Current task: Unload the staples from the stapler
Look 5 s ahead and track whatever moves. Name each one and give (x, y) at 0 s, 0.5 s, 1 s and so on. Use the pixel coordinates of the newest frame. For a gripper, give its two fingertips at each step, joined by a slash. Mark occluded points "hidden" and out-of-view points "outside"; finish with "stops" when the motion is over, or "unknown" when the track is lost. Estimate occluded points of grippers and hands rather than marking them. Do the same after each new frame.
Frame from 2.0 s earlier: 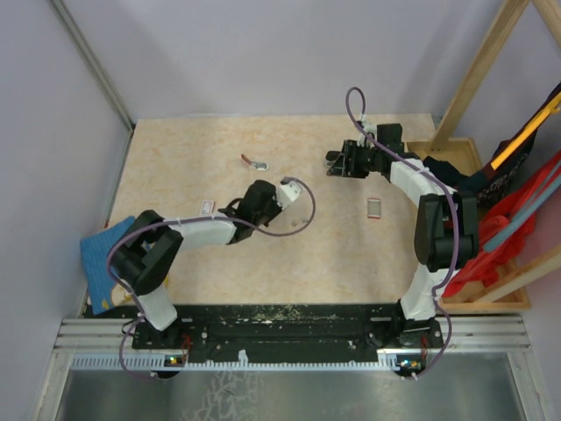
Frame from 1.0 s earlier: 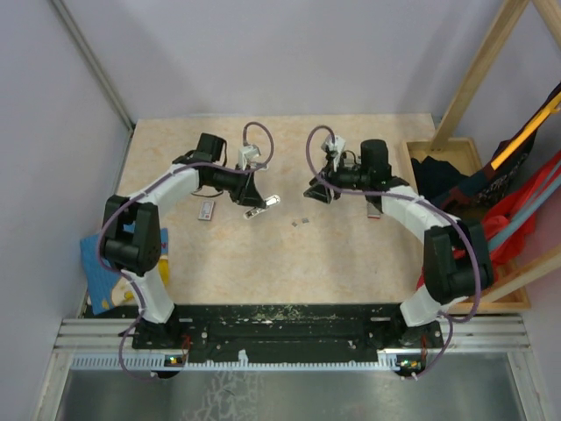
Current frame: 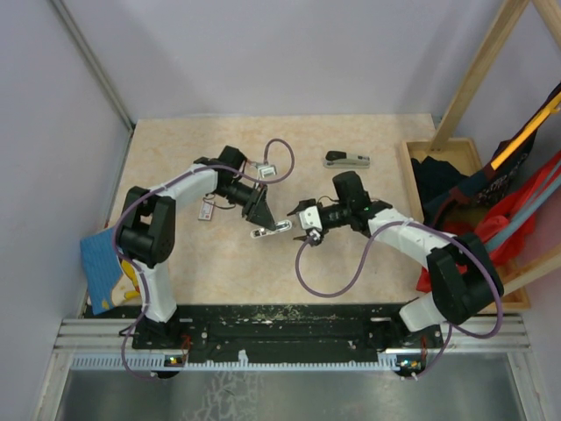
small white stapler: (272, 229) (273, 233) (273, 235) (273, 235) (275, 235) (275, 235) (277, 233) (278, 228) (277, 226) (277, 224) (263, 214)
robot's left gripper: (276, 226)/(276, 229) (278, 230)/(278, 232) (278, 232)/(278, 234) (278, 232)/(278, 234) (278, 226)/(279, 232) (274, 204)/(278, 226) (274, 204)/(279, 230) (267, 208)/(271, 234) (262, 214)/(266, 236) (264, 223)/(265, 229) (262, 220)/(263, 226)
robot's right gripper: (293, 237)/(287, 216) (287, 238)/(282, 220) (286, 238)/(284, 227) (285, 236)/(282, 227) (285, 237)/(283, 229) (282, 238)/(280, 229) (283, 237)/(281, 228) (286, 232)/(285, 223) (287, 230)/(286, 222) (287, 229)/(286, 221) (288, 227)/(287, 217)

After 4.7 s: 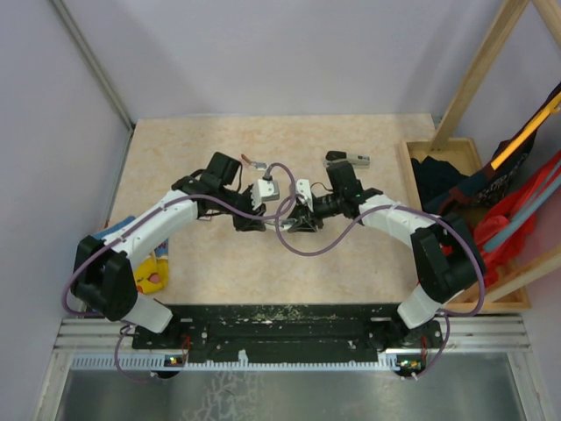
small white stapler: (277, 224) (250, 206) (224, 188) (204, 172) (195, 164) stops
robot's left gripper: (265, 223)/(266, 229) (251, 215)/(253, 221) (217, 190)/(219, 196) (191, 172)/(193, 178) (187, 163)/(188, 169) (185, 163)/(185, 169) (185, 167)/(186, 173) (184, 164)/(185, 176) (181, 152)/(185, 171) (180, 147)/(186, 171) (179, 147)/(188, 173)
robot's right gripper: (287, 229)/(286, 221) (291, 227)/(290, 205) (297, 216)/(299, 188) (300, 213)/(304, 185) stops

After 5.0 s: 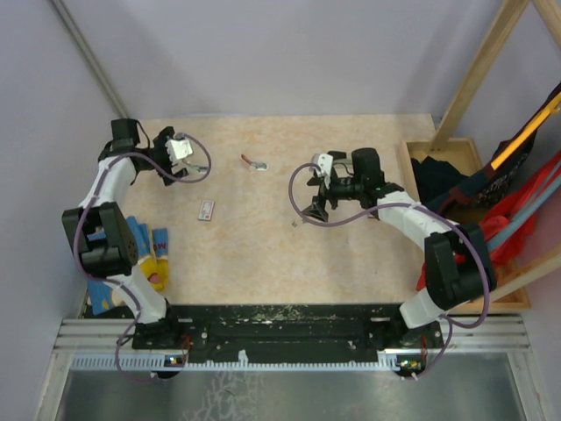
black and grey stapler: (347, 160) (347, 160) (347, 160) (347, 160) (346, 163) (346, 166) (343, 172) (326, 197) (310, 221) (305, 226) (303, 220)
small staple strip: (295, 224) (295, 224) (295, 224) (295, 224) (295, 224) (295, 224) (295, 225) (295, 230) (295, 235) stops
small staple strip: (305, 220) (305, 220) (305, 220) (305, 220) (305, 220) (305, 220) (305, 221) (305, 229) (305, 237) stops
robot's left gripper: (179, 146)/(188, 173) (188, 151)/(203, 176) (195, 145)/(217, 161) (209, 166)/(226, 182) (223, 182)/(234, 201) (229, 188)/(238, 208) (232, 191)/(240, 211) (232, 194)/(240, 213) (231, 191)/(239, 210) (229, 185)/(239, 204) (228, 182)/(239, 200)
robot's right gripper: (301, 211)/(308, 183) (320, 181)/(333, 156) (331, 168)/(342, 145) (333, 169)/(341, 147) (330, 170)/(336, 151) (331, 171)/(334, 158) (327, 175)/(328, 169) (297, 199)/(298, 193) (289, 228)/(289, 221) (288, 229)/(288, 222) (286, 219)/(286, 212)

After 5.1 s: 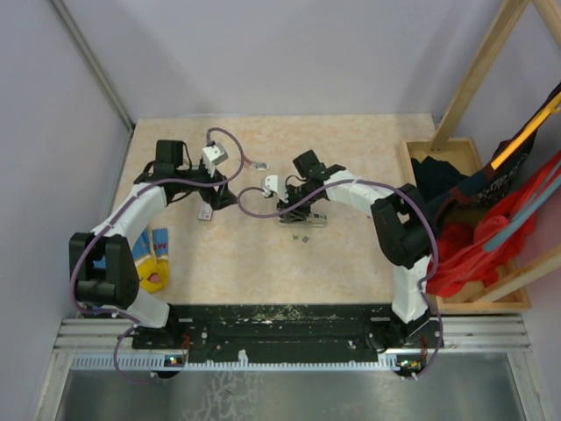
black and grey stapler: (302, 218) (303, 219) (303, 219) (302, 219) (295, 213) (292, 208) (291, 203) (292, 203) (293, 205) (290, 205) (284, 208)
robot's left gripper: (228, 182)/(240, 200) (230, 184)/(241, 200) (230, 184)/(241, 201) (233, 189)/(244, 202) (244, 187)/(254, 193) (261, 192)/(269, 196) (266, 196)/(274, 199) (268, 199)/(274, 201) (272, 203)/(274, 203) (272, 204)/(272, 204) (262, 205)/(263, 204)
robot's right gripper: (287, 221)/(287, 214) (287, 224)/(287, 217) (286, 226)/(286, 217) (286, 224)/(285, 217) (283, 210)/(283, 202) (282, 208)/(284, 199) (282, 201)/(284, 193) (281, 203)/(283, 194) stops

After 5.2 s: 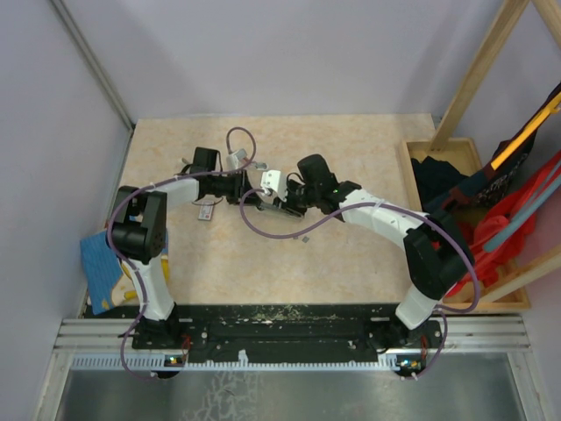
black and grey stapler: (281, 209) (280, 210) (280, 211) (280, 212) (280, 212) (280, 212) (280, 212) (280, 212) (280, 212) (279, 208) (278, 189)
robot's left gripper: (261, 204)/(264, 204) (255, 202)/(263, 201) (249, 193)/(257, 192) (253, 202)/(259, 200) (256, 207)/(261, 204) (260, 212)/(264, 207) (263, 214)/(266, 209) (268, 214)/(268, 209) (268, 212)/(268, 210) (266, 208)/(266, 207) (256, 190)/(256, 189)
robot's right gripper: (279, 208)/(280, 199) (278, 209)/(280, 201) (278, 208)/(280, 200) (280, 207)/(282, 198) (281, 206)/(282, 198) (280, 207)/(282, 198) (280, 207)/(281, 198) (279, 208)/(280, 199) (278, 207)/(280, 198) (282, 202)/(283, 194) (297, 186)/(298, 177)

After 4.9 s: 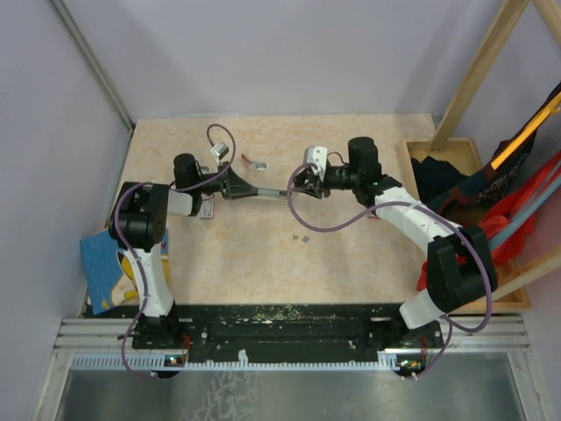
black and grey stapler: (277, 190) (280, 183) (283, 184) (286, 187) (288, 193) (293, 200) (297, 204) (300, 208) stops
robot's left gripper: (257, 192)/(257, 191) (251, 185)/(251, 184) (249, 185)/(248, 183) (248, 183)/(248, 182) (250, 185)/(249, 185) (261, 192)/(261, 192) (265, 196)/(265, 196) stops
robot's right gripper: (294, 187)/(296, 178) (305, 183)/(306, 173) (311, 185)/(312, 176) (315, 197)/(317, 186) (313, 197)/(314, 180) (300, 203)/(299, 190) (296, 219)/(294, 208) (295, 222)/(293, 215) (296, 224)/(295, 220) stops

